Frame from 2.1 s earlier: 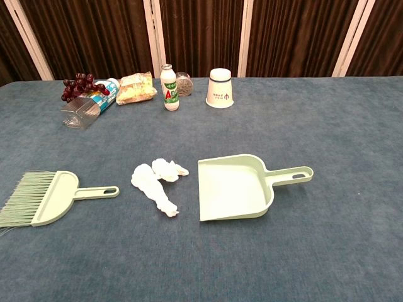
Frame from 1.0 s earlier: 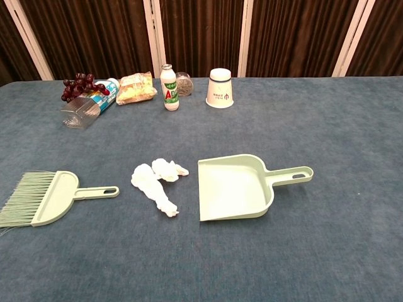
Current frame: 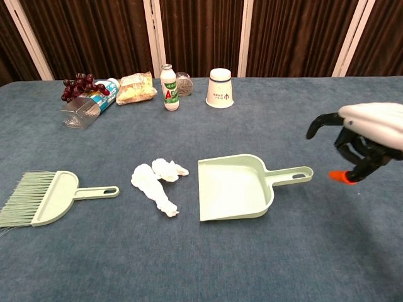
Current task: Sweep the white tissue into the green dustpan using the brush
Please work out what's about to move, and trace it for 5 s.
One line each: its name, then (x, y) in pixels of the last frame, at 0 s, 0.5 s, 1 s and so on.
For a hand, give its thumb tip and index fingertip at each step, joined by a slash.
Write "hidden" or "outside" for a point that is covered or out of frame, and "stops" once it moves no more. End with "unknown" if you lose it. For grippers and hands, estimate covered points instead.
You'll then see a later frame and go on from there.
green dustpan: (242, 186) (242, 186) (242, 186) (241, 181) (235, 175) (237, 174) (243, 176) (240, 178) stops
green hand brush: (48, 198) (48, 198) (48, 198) (48, 198) (48, 198) (48, 198) (48, 198) (48, 198) (48, 198) (47, 198) (55, 193)
left robot hand: outside outside outside outside (0, 154)/(23, 115) (37, 167)/(56, 133) (85, 184)/(99, 158) (84, 189)/(96, 166) (89, 200)/(97, 183) (92, 203)/(98, 187) (100, 194)/(103, 180)
right robot hand: (330, 174)/(309, 137) (300, 192)/(283, 157) (300, 192)/(291, 168) (297, 184)/(292, 167) (292, 178)/(288, 161) (293, 173)/(288, 157) (298, 170)/(292, 154) (294, 172)/(288, 156) stops

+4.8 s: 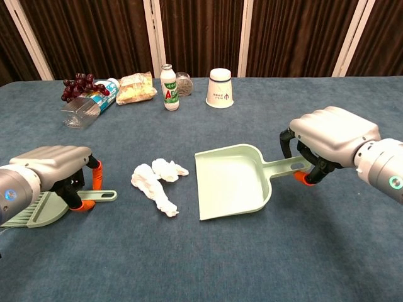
green hand brush: (45, 199) (69, 184) (104, 173) (140, 170) (168, 162) (207, 146) (204, 115) (180, 108) (166, 120) (148, 145) (179, 155)
long twisted white tissue: (152, 188) (152, 188) (152, 188) (156, 189) (165, 191) (198, 181) (199, 178) (186, 186) (183, 188) (183, 188) (197, 189)
crumpled white tissue ball: (168, 170) (168, 170) (168, 170) (169, 170) (175, 169) (196, 164) (200, 162) (198, 165) (200, 166) stops
left robot hand: (94, 203)/(97, 190) (110, 180)/(113, 166) (136, 162)/(138, 147) (169, 154)/(169, 138) (194, 141)/(191, 125) (234, 118)/(230, 102) (221, 87)/(216, 70) (194, 80)/(190, 63) (178, 94)/(174, 76) (158, 124)/(156, 106) (197, 134)/(195, 116)
right robot hand: (295, 175)/(288, 158) (294, 173)/(287, 156) (293, 167)/(287, 151) (294, 165)/(287, 149) (295, 165)/(288, 149) (296, 163)/(290, 148) (297, 165)/(291, 149) (297, 168)/(290, 152) (301, 172)/(294, 156) stops

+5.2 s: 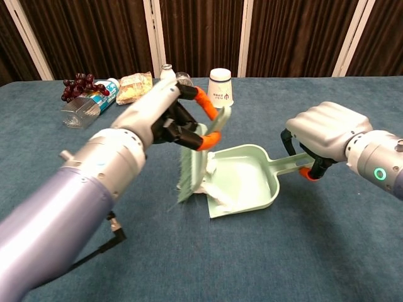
green hand brush: (197, 157) (236, 147) (244, 121) (218, 89) (197, 105) (182, 106) (156, 113) (117, 151) (111, 173) (122, 201) (122, 201)
long twisted white tissue: (204, 189) (250, 181) (235, 189) (232, 191) stops
crumpled white tissue ball: (203, 165) (237, 165) (230, 165) (229, 167) (230, 169) stops
left robot hand: (219, 135)/(216, 118) (261, 127)/(257, 109) (264, 99)/(260, 80) (233, 62)/(228, 41) (208, 80)/(203, 61) (191, 82)/(187, 63) (165, 94)/(165, 75) (115, 134)/(128, 109) (84, 131)/(111, 65) (32, 122)/(54, 38) outside
right robot hand: (300, 171)/(293, 155) (301, 171)/(294, 156) (304, 169)/(298, 153) (305, 169)/(298, 154) (306, 172)/(299, 157) (311, 167)/(283, 128) (326, 150)/(294, 103) (329, 147)/(296, 99) (327, 143)/(293, 94) (343, 139)/(309, 82) outside

